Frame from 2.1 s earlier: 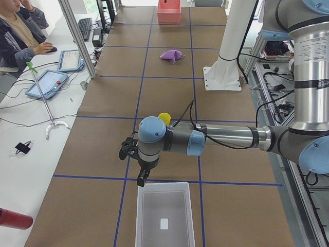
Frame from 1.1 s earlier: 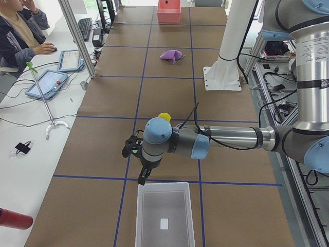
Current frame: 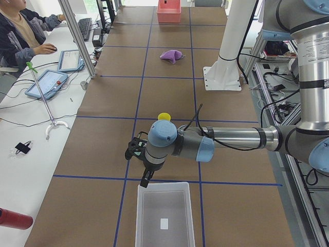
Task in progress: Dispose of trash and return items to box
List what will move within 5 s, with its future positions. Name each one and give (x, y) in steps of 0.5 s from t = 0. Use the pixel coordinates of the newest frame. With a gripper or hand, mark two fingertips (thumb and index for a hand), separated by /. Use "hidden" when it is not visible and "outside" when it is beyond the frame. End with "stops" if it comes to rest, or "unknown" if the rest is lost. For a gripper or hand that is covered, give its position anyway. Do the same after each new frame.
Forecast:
hand on the right: (66, 16)/(70, 16) (70, 18)/(74, 17) (73, 19)/(78, 18) (76, 20)/(81, 19) stops
robot's left gripper: (144, 183)/(153, 165) (144, 182)/(152, 164) (144, 182)/(153, 165) (146, 186)/(155, 168) (150, 191)/(155, 171) (148, 165)/(151, 147) (149, 147)/(151, 134) (141, 158)/(143, 144) (140, 164)/(141, 151) (143, 157)/(143, 155) (144, 148)/(144, 148)

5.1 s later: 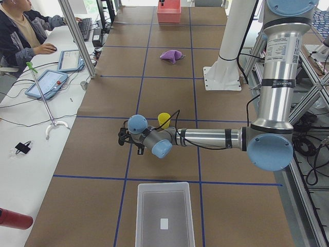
pale green bowl: hidden hidden hidden (167, 210) (172, 225) (170, 230) (168, 234) stops
robot's left gripper: (143, 148)/(143, 148) (141, 172)/(141, 172) (157, 210)/(157, 209) (174, 238)/(174, 237) (172, 245)/(172, 244) outside/(169, 246) (160, 245)/(160, 233) (145, 201)/(144, 178) (144, 143)/(143, 125) (150, 124)/(148, 110) (152, 123)/(152, 112)
robot's right gripper: (163, 8)/(161, 4) (163, 8)/(161, 4) (163, 9)/(161, 5) (163, 9)/(161, 5) (163, 9)/(161, 6) (163, 9)/(161, 6) (162, 9)/(160, 6) (161, 9)/(160, 5) (161, 10)/(159, 6) (159, 13)/(158, 9) (158, 13)/(158, 10)

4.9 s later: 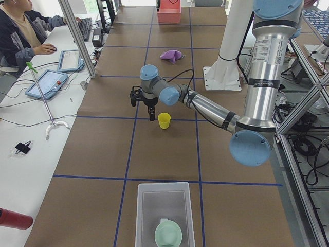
yellow cup: (164, 120) (164, 120) (164, 120) (164, 120) (164, 120) (160, 131) (156, 145) (155, 170) (154, 195) hidden hidden
robot's left gripper: (152, 122)/(151, 110) (156, 126)/(156, 116) (161, 131)/(162, 121) (163, 130)/(164, 121) (163, 125)/(163, 124) (161, 125)/(161, 124) (152, 150)/(152, 150) (142, 181)/(143, 180) (149, 207)/(149, 207) (155, 215)/(155, 215) (157, 215)/(157, 215)

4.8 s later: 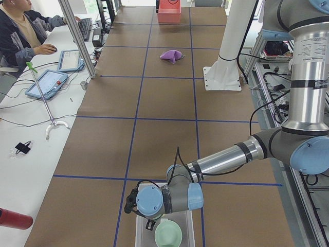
purple cloth: (172, 56) (172, 56) (172, 56) (172, 56) (172, 56) (172, 56) (171, 55) (169, 52) (166, 49) (163, 46) (164, 31)
robot's left gripper: (157, 216)/(157, 215) (158, 215)/(158, 214) (159, 214)/(159, 213) (156, 218)/(160, 206) (144, 189)/(151, 170) (143, 149)/(145, 132) (143, 138)/(145, 122) stops
robot's right gripper: (158, 15)/(158, 11) (158, 15)/(158, 11) (158, 15)/(158, 12) (158, 15)/(158, 12) (157, 17)/(157, 14) (161, 33)/(161, 30) (171, 52)/(171, 47) (175, 57)/(175, 52) (174, 55)/(174, 54) (167, 43)/(167, 43) (166, 23)/(166, 23)

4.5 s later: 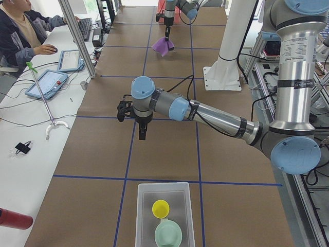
purple cloth: (163, 46) (164, 31) (166, 15) (167, 3) (171, 5) (170, 6) (169, 10) stops
robot's left gripper: (143, 138)/(145, 122) (143, 139)/(144, 123) (142, 139)/(144, 123) (142, 139)/(144, 123) (145, 142)/(147, 126) (146, 144)/(148, 128) (147, 146)/(149, 129) (144, 157)/(150, 141) (147, 169)/(152, 152) (155, 178)/(158, 160) (155, 178)/(158, 161)
robot's right gripper: (167, 43)/(167, 43) (166, 23)/(166, 23) (168, 5)/(168, 5) outside (174, 1)/(174, 1) (174, 4)/(174, 3) (171, 4)/(171, 2) (165, 2)/outside stops

